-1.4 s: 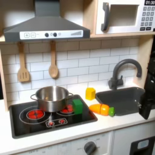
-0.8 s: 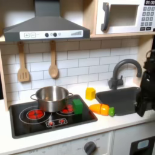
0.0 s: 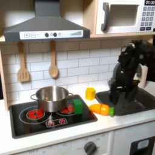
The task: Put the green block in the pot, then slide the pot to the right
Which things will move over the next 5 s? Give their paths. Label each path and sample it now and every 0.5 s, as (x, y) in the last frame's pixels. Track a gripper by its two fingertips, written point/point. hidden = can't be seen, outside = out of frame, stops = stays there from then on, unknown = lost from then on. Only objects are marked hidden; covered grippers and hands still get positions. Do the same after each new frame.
gripper: (114, 103)/(127, 101) (98, 99)/(110, 97) (87, 97)/(99, 95) (77, 96)/(88, 94) (72, 97)/(83, 95) (70, 100)/(82, 99) (72, 102)/(83, 101) (71, 106)/(82, 104) (70, 109)/(82, 107) (70, 110)/(82, 108) (72, 110)/(80, 109)

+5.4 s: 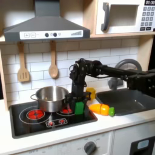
green block: (79, 108) (81, 100) (79, 91) (71, 82) (62, 81) (56, 84) (52, 93) (49, 101) (48, 101) (49, 101) (50, 101)
steel pot: (52, 99) (52, 99) (52, 99) (52, 99) (52, 99) (52, 99) (52, 99) (52, 99) (52, 99) (53, 99) (56, 100)
gripper: (73, 111)/(79, 110) (75, 104)/(81, 104) (75, 93)/(81, 92) (64, 82)/(70, 82) (53, 81)/(59, 81) (50, 86)/(56, 86) (48, 87)/(55, 87) (46, 88)/(58, 87) (47, 93)/(59, 93) (48, 97)/(60, 96) (53, 98)/(65, 97)

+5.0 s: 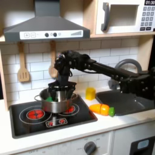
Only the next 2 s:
green block: (50, 101) (54, 102) (57, 102) (61, 103) (64, 104)
steel pot: (56, 100) (59, 100) (63, 101) (66, 102) (69, 102)
gripper: (53, 98)/(65, 97) (57, 98)/(70, 97) (61, 98)/(73, 97) (65, 99)/(77, 98) (68, 100)/(80, 99)

